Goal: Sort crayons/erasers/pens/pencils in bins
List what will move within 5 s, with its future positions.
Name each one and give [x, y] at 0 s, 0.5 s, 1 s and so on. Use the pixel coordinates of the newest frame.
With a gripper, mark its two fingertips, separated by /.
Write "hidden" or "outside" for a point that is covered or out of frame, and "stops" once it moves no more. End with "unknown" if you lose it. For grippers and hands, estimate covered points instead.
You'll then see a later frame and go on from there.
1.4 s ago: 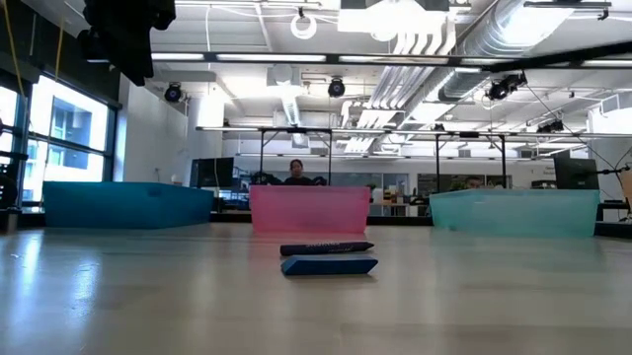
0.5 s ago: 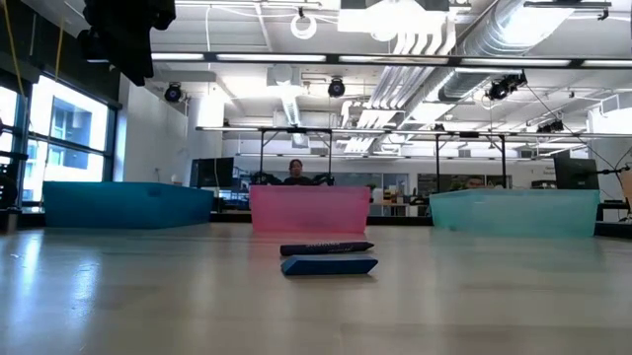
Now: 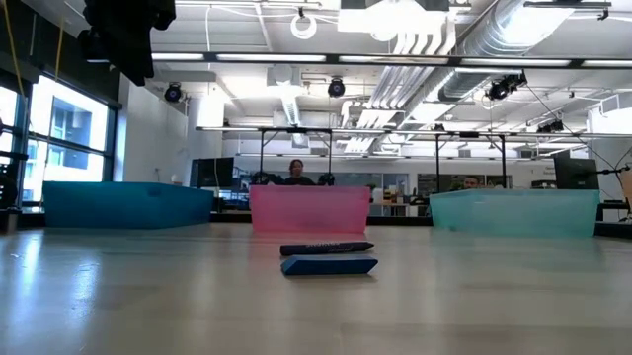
robot's left gripper: [144, 86]/[151, 80] [145, 87]/[151, 79] [184, 70]/[190, 53] [227, 46]/[231, 24] [258, 51]/[266, 29] [287, 48]/[298, 24] [287, 123]/[304, 108] [290, 174]/[311, 164] [299, 220]/[322, 220] [291, 259]/[313, 268] [304, 262]/[309, 266]
robot's right gripper: outside outside outside outside outside/[528, 8] outside/[497, 3] [487, 7]/[496, 14] [485, 15]/[495, 21] [485, 15]/[495, 21] [485, 16]/[495, 22] [491, 16]/[499, 21]

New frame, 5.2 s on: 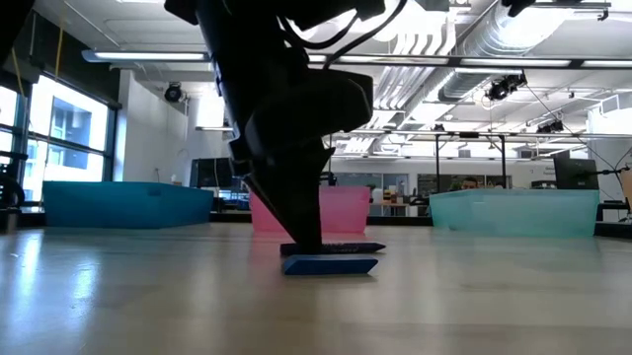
black crayon: [333, 248] [406, 196] [449, 165] hidden hidden hidden hidden hidden [481, 6] [483, 32] [487, 70]
robot's left gripper: [308, 266]/[308, 267] [331, 256]/[332, 256] [477, 114]/[478, 114] outside outside outside outside outside outside [437, 55]/[436, 41] [409, 129]/[413, 124]
robot's right gripper: [504, 9]/[510, 17] outside outside outside outside outside outside outside outside [482, 27]/[483, 28] [471, 59]/[472, 59]

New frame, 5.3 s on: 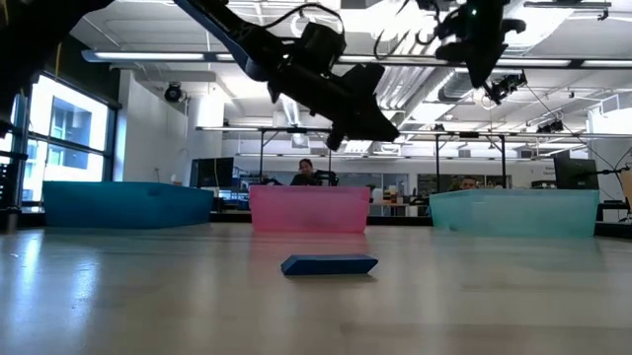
black crayon: [489, 91] [484, 136] [488, 170] hidden hidden hidden hidden hidden hidden hidden hidden
robot's left gripper: [397, 136]/[399, 134] [363, 113]/[365, 112] [345, 100]/[347, 99] [334, 115]/[336, 114] [331, 120]/[334, 118] [325, 124]/[336, 113] [332, 89]/[339, 72] [319, 52]/[324, 32] [315, 81]/[323, 65] [312, 131]/[327, 114] [319, 201]/[329, 196]
robot's right gripper: [478, 84]/[478, 84] [468, 126]/[468, 126] [480, 168]/[481, 168] [488, 198]/[488, 198] [490, 204]/[498, 204] [483, 174]/[493, 175] [470, 128]/[479, 132] [482, 124]/[491, 128] [485, 120]/[494, 125] stops

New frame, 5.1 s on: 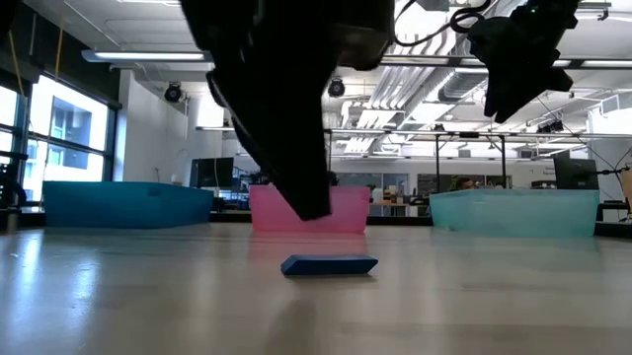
blue eraser: [329, 264] [329, 264] [329, 264] [340, 250] [358, 226] [376, 190] [362, 135] [318, 172] hidden hidden hidden
robot's left gripper: [316, 219]/[325, 219] [332, 238]/[345, 248] [325, 269]/[335, 288] [320, 281]/[325, 297] [332, 289]/[334, 292] [375, 201]/[377, 200] [362, 133]/[364, 132] [316, 164]/[318, 164] [316, 190]/[318, 190] [313, 191]/[324, 185] [330, 103]/[339, 91]
robot's right gripper: [487, 118]/[497, 123] [487, 118]/[496, 123] [487, 118]/[496, 123] [487, 117]/[496, 123] [490, 109]/[498, 115] [493, 104]/[501, 111] [494, 104]/[502, 111] [494, 105]/[501, 111] [496, 108]/[503, 113] [498, 110]/[505, 114] [470, 86]/[474, 92]

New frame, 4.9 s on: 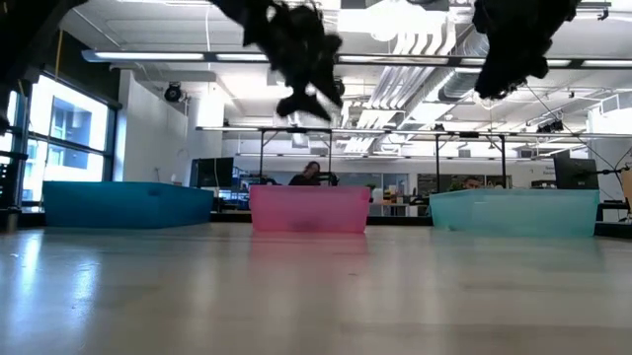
robot's left gripper: [330, 127]/[340, 115] [322, 12]/outside [267, 2]/outside [211, 0]/outside [172, 10]/[171, 9] [152, 22]/[152, 22] [161, 59]/[161, 59] [165, 77]/[165, 77] stops
robot's right gripper: [480, 96]/[484, 102] [441, 50]/[445, 59] [429, 34]/[435, 43] [429, 34]/[436, 44] [425, 41]/[432, 51] [423, 46]/[429, 54] [468, 33]/[473, 41] [499, 46]/[502, 56] [487, 85]/[488, 96] [484, 110]/[483, 121] [484, 113]/[483, 123]

